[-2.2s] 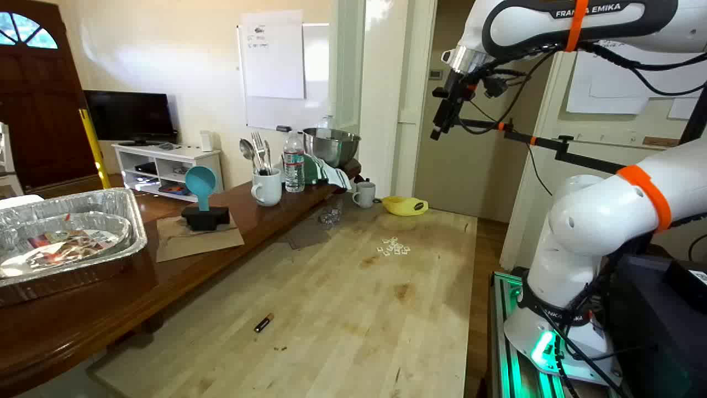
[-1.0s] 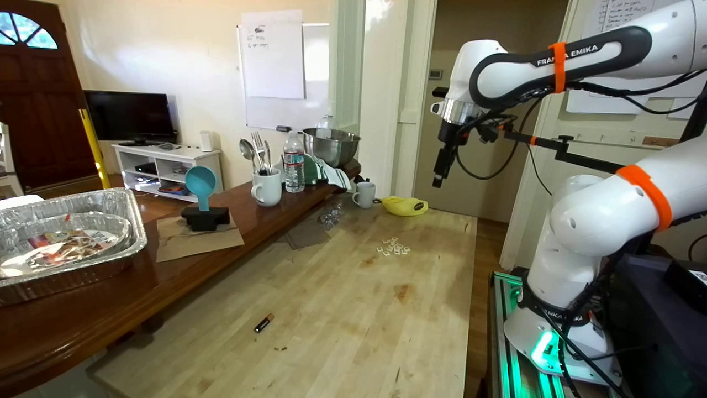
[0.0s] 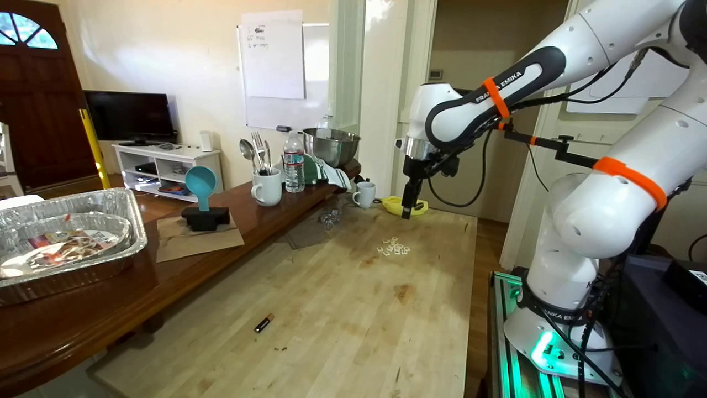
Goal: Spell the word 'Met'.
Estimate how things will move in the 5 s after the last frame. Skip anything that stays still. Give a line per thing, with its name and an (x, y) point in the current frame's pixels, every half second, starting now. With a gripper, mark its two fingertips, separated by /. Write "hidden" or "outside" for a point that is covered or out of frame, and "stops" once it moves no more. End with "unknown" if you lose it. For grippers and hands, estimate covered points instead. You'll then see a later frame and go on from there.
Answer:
gripper: (412, 207)/(406, 218) (412, 208)/(406, 220) (400, 218)/(392, 230) (393, 236)/(387, 243) (385, 246)/(385, 246) (380, 244)/(380, 244) (378, 246)/(377, 246) (378, 248)/(378, 248) (378, 248)/(377, 248) (375, 251)/(375, 251) (373, 256)/(372, 256)

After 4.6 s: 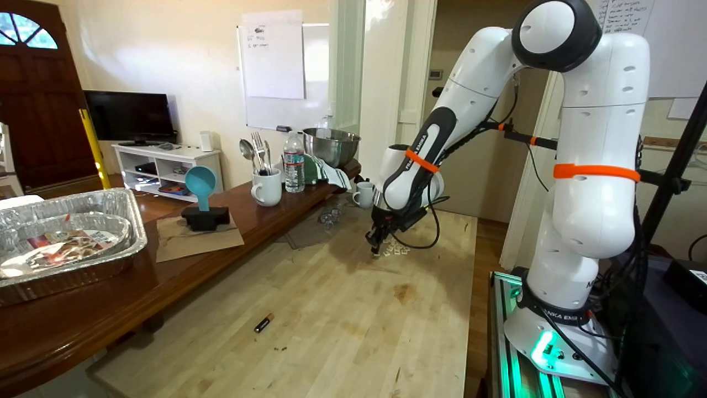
small white letter tile: (377, 255) (375, 261) (371, 267) stops
gripper: (375, 252)/(374, 252) (372, 257)/(372, 257) (367, 265)/(367, 265) (366, 266)/(366, 267) (368, 268)/(368, 268) (362, 258)/(362, 258) (374, 246)/(374, 246) (387, 244)/(387, 244) (391, 247)/(391, 247) stops

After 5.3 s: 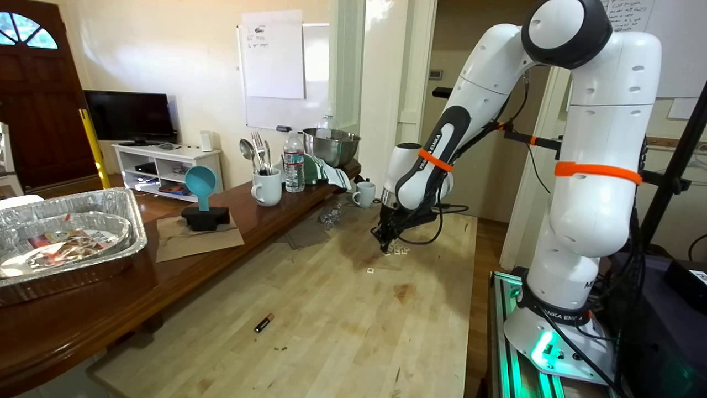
small white letter tile: (387, 253) (385, 255) (380, 259) (375, 264) stops
gripper: (384, 250)/(383, 250) (382, 251)/(382, 251) (377, 255)/(377, 255) (370, 261)/(370, 261) stops

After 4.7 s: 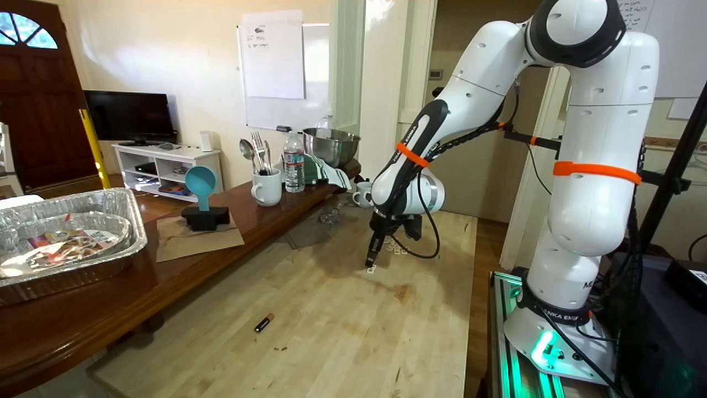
gripper: (369, 266)/(369, 266) (369, 266)/(369, 266) (369, 266)/(369, 266) (369, 266)/(369, 266) (367, 265)/(367, 265) (367, 257)/(366, 257) (377, 245)/(377, 245) (388, 241)/(388, 241) stops

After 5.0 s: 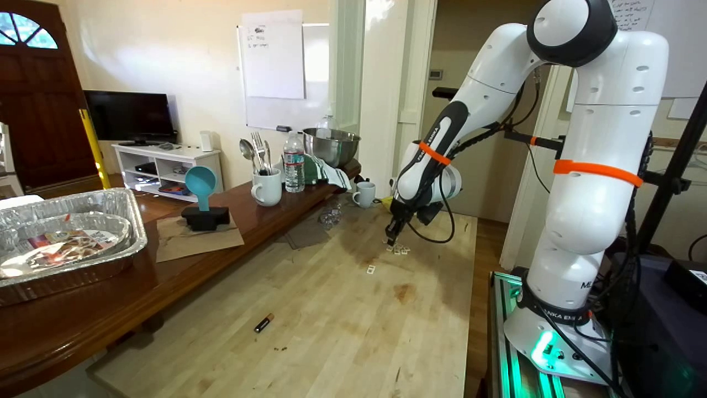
small white letter tile: (389, 249) (389, 249) (389, 249) (388, 251) (386, 252) (383, 254) (380, 256) (377, 260) stops
gripper: (390, 244)/(390, 244) (390, 246)/(390, 246) (390, 247)/(390, 247) (390, 248)/(390, 248) (390, 250)/(390, 250) (387, 252)/(387, 252) (382, 255)/(382, 255) (380, 257)/(380, 257) stops

